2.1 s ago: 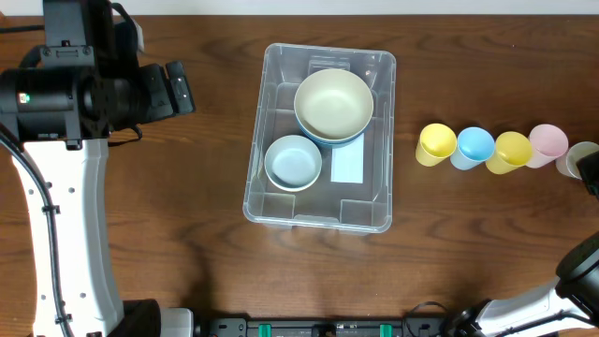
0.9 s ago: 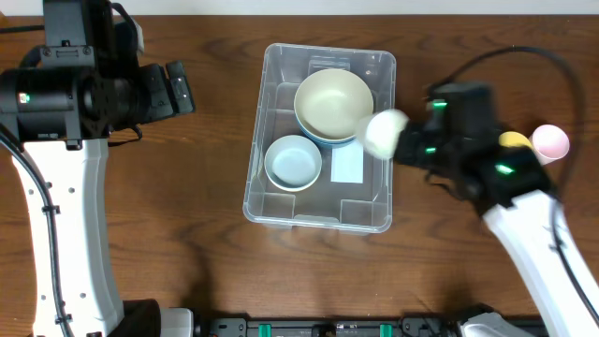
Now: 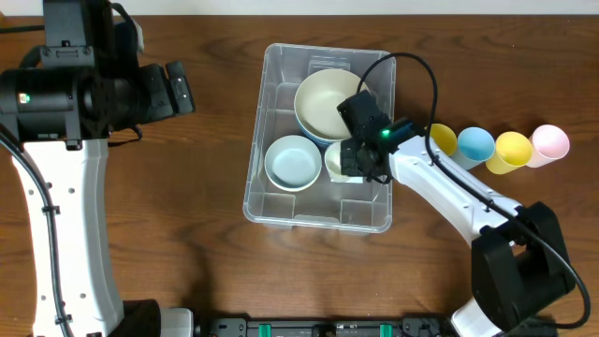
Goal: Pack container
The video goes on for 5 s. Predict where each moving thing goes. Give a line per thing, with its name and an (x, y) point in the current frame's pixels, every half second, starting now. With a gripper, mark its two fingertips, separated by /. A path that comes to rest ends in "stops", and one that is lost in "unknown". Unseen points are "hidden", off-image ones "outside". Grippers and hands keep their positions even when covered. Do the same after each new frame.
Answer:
yellow cup: (509, 153) (509, 153) (512, 154) (515, 155) (526, 157) (530, 163) (475, 96) (387, 130) (349, 149) (345, 159) (345, 159)
pink cup: (547, 146) (547, 146) (552, 144) (558, 143) (571, 148) (577, 153) hidden (588, 165) (587, 161) (587, 155) hidden
right gripper: (343, 157)/(344, 168) (391, 114)/(387, 139) (447, 131)/(448, 149) (504, 147)/(509, 160) (534, 157)/(542, 168) (533, 158)/(540, 172) (489, 109)/(486, 123) (398, 131)/(397, 144) (394, 127)/(390, 142) (447, 105)/(438, 125) (464, 128)/(466, 144)

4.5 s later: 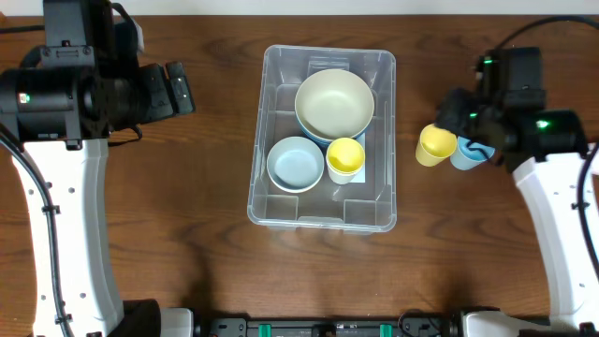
blue cup: (473, 148) (473, 148) (473, 148) (451, 137) (400, 129) (353, 154) (346, 156) stops
yellow cup: (435, 144) (435, 144) (434, 144) (431, 144) (431, 144) hidden (431, 144) (431, 144) (431, 144) (417, 138) (367, 117)
right gripper: (447, 105)/(438, 125) (464, 128)/(466, 144) (476, 142)/(484, 155) (461, 134)/(465, 147) (410, 128)/(409, 140) (353, 142)/(354, 155) (447, 110)/(438, 130) (448, 124)/(455, 132) (434, 140)/(443, 148) (426, 136)/(431, 145) (384, 120)/(383, 133)

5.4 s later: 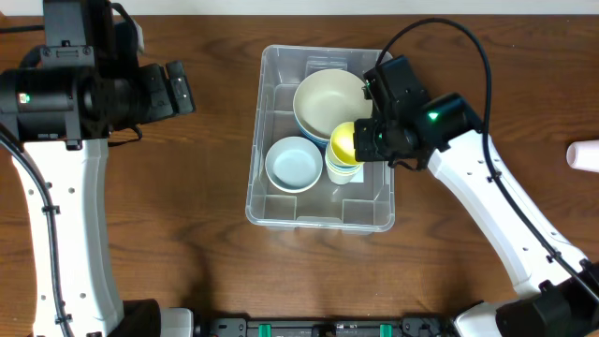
pink cup: (587, 155) (587, 155) (587, 155) (587, 155) (587, 156) (586, 159) (586, 157) (570, 124) (515, 91) (377, 126) (364, 136)
right gripper: (356, 140)/(357, 154) (395, 110)/(390, 134) outside outside outside (586, 145)/(596, 165) (580, 149)/(590, 165) (564, 122)/(570, 135) (511, 91)/(512, 104) (370, 125)/(369, 140) (367, 116)/(368, 139)

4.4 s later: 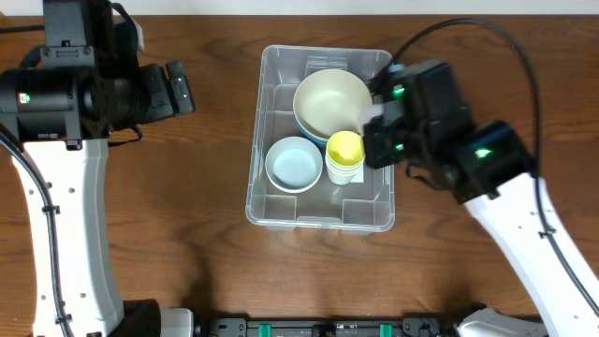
pink cup: (379, 124) (366, 134) (354, 144) (346, 150) stops
left gripper: (105, 66)/(174, 64) (105, 66)/(174, 64) (105, 66)/(174, 64) (105, 66)/(174, 64) (105, 66)/(174, 64) (105, 66)/(174, 64) (105, 66)/(174, 64) (105, 66)/(174, 64) (105, 66)/(174, 64) (105, 66)/(174, 64) (99, 89)/(170, 87)
right gripper: (371, 127)/(370, 140) (368, 118)/(368, 139) (365, 109)/(366, 138) (386, 115)/(389, 153) (452, 129)/(446, 177) (486, 147)/(467, 194) (464, 186)/(447, 226) (451, 203)/(436, 240) (443, 206)/(430, 242) stops

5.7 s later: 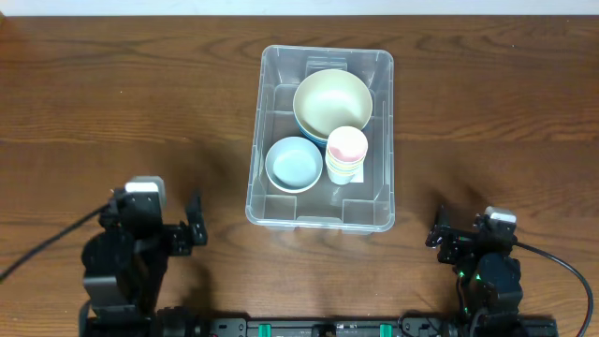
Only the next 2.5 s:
left gripper: (133, 191)/(197, 190) (145, 200)/(205, 199) (152, 205)/(210, 205) (154, 205)/(212, 207) (154, 204)/(212, 207) (156, 209)/(213, 212)

